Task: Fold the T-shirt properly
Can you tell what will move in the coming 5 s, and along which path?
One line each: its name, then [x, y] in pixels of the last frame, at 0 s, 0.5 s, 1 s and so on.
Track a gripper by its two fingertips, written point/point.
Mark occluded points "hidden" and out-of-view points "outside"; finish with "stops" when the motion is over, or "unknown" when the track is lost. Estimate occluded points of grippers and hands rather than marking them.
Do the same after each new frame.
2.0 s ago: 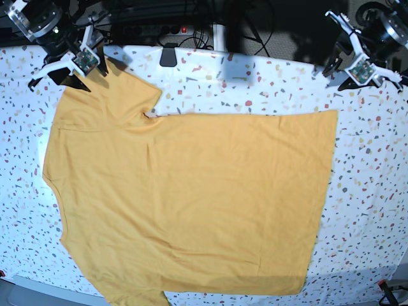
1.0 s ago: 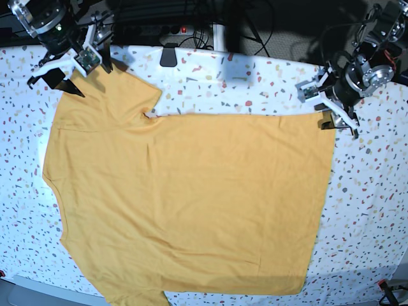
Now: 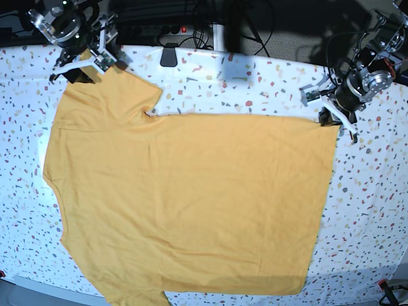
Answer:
yellow T-shirt: [182, 191] [182, 191] [182, 192] [184, 195] [188, 199] [189, 202] [189, 214] [186, 228] stops
robot's left gripper: [324, 114]/[324, 113] [324, 114]/[324, 113] [324, 114]/[324, 113] [329, 126]/[329, 125] [330, 137]/[330, 136] [328, 139]/[328, 138] [318, 186]/[317, 186] [313, 216]/[312, 215] stops
robot's right gripper: [119, 57]/[102, 78] [117, 62]/[103, 80] [105, 69]/[104, 70] [103, 102]/[102, 103] [110, 119]/[109, 120] [113, 143]/[113, 144] [96, 182]/[96, 182] [87, 229]/[86, 229] [111, 238]/[111, 238] [106, 242]/[103, 245] [114, 240]/[95, 259]

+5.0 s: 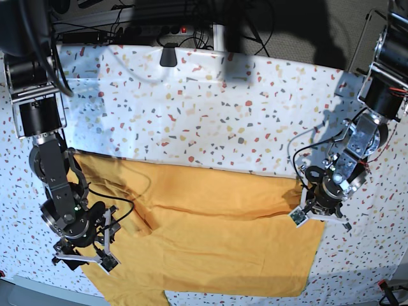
yellow T-shirt: [186, 229] [186, 229] [186, 229] [186, 229] [186, 229] [186, 229] [186, 229] [186, 229] [186, 229] [186, 229] [185, 219]
robot's left gripper: [311, 215]/[310, 214] [320, 235]/[311, 221] [293, 208]/[283, 194] [306, 223]/[293, 215] [315, 231]/[301, 222] [321, 253]/[304, 248] [286, 214]/[270, 208] [285, 210]/[269, 204] [295, 202]/[279, 200] [294, 191]/[278, 188] [290, 173]/[275, 169]
robot's right gripper: [114, 240]/[95, 259] [111, 230]/[91, 247] [124, 210]/[109, 226] [127, 210]/[113, 225] [126, 212]/[111, 227] [133, 217]/[117, 230] [114, 219]/[96, 223] [107, 187]/[90, 189] [127, 194]/[110, 198] [134, 178]/[118, 182] [143, 152]/[126, 159]

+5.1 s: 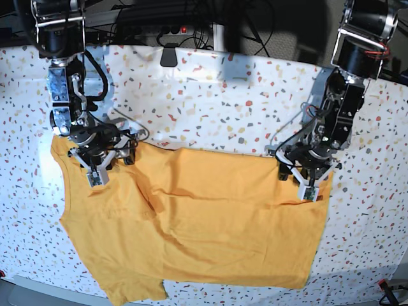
yellow T-shirt: [185, 217] [185, 190] [184, 165] [183, 153] [184, 149] [184, 145] [186, 142] [186, 143] [188, 147] stops
robot's left gripper: [292, 168]/[276, 164] [303, 135]/[287, 129] [300, 102]/[283, 95] [300, 80]/[283, 72] [301, 79]/[284, 72] [302, 77]/[285, 69] [303, 86]/[285, 77] [307, 103]/[290, 95] [316, 122]/[299, 115] [321, 147]/[304, 140] [321, 202]/[304, 197]
robot's right gripper: [143, 146]/[126, 154] [134, 118]/[116, 125] [119, 83]/[101, 91] [117, 75]/[99, 83] [102, 72]/[84, 78] [95, 71]/[77, 78] [97, 79]/[78, 86] [99, 93]/[79, 101] [99, 98]/[79, 106] [99, 98]/[79, 106] [95, 134]/[74, 141]

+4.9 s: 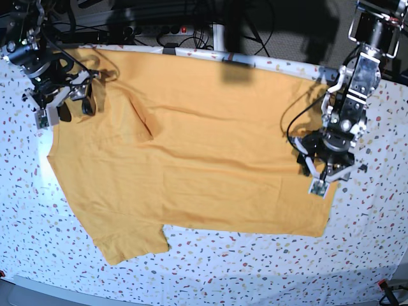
robot's left gripper: [324, 180]/[307, 173] [326, 244]/[309, 242] [326, 227]/[311, 228] [323, 208]/[309, 210] [297, 217]/[283, 216] [330, 211]/[315, 210] [321, 162]/[305, 157] [322, 133]/[305, 127] [322, 130]/[305, 124] [319, 120]/[303, 114] [322, 131]/[305, 125]
robot's right gripper: [97, 120]/[77, 127] [93, 144]/[73, 150] [102, 137]/[83, 144] [108, 133]/[89, 142] [109, 133]/[90, 142] [109, 143]/[89, 152] [114, 129]/[95, 136] [124, 113]/[107, 117] [121, 107]/[103, 112] [119, 99]/[102, 103] [119, 103]/[102, 107]

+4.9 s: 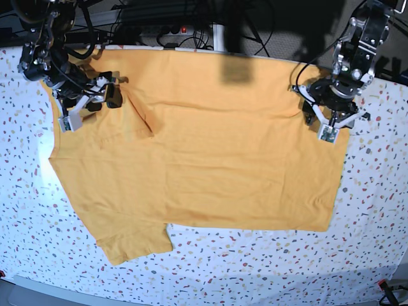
yellow T-shirt: [191, 145] [192, 145] [192, 145] [192, 145] [192, 145] [192, 145] [192, 147] [192, 147] [192, 150] [191, 153] [194, 155]
robot's left gripper: [322, 128]/[306, 121] [329, 181]/[312, 175] [354, 219]/[340, 222] [323, 203]/[310, 206] [314, 209]/[301, 211] [314, 214]/[313, 214] [310, 222]/[309, 222] [309, 221]/[309, 221] [309, 221]/[309, 221] [309, 221]/[308, 221] [305, 229]/[305, 229]
robot's right gripper: [119, 102]/[102, 106] [119, 106]/[102, 110] [123, 107]/[106, 111] [125, 106]/[109, 110] [125, 106]/[109, 110] [124, 111]/[108, 114] [92, 203]/[73, 205] [73, 198]/[58, 193] [76, 192]/[66, 189] [67, 203]/[67, 203] [66, 183]/[66, 183]

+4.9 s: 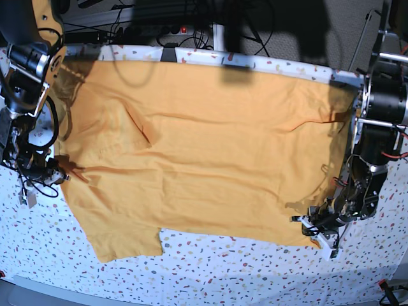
yellow T-shirt: [193, 156] [199, 149] [199, 144] [199, 140] stops
robot's left gripper: [305, 230]/[304, 230] [329, 235]/[329, 235] [342, 217]/[341, 217] [339, 189]/[338, 189] [343, 188]/[334, 187] [353, 210]/[339, 208] [336, 206]/[322, 204] [335, 208]/[320, 207] [335, 207]/[321, 205] [343, 200]/[329, 198] [341, 200]/[331, 199]
robot's right gripper: [66, 189]/[65, 189] [63, 175]/[62, 175] [63, 178]/[62, 178] [65, 163]/[64, 163] [71, 153]/[59, 155] [72, 171]/[56, 173] [77, 217]/[60, 217] [111, 230]/[95, 230] [114, 200]/[98, 201] [108, 197]/[107, 197] [111, 197]/[110, 197]

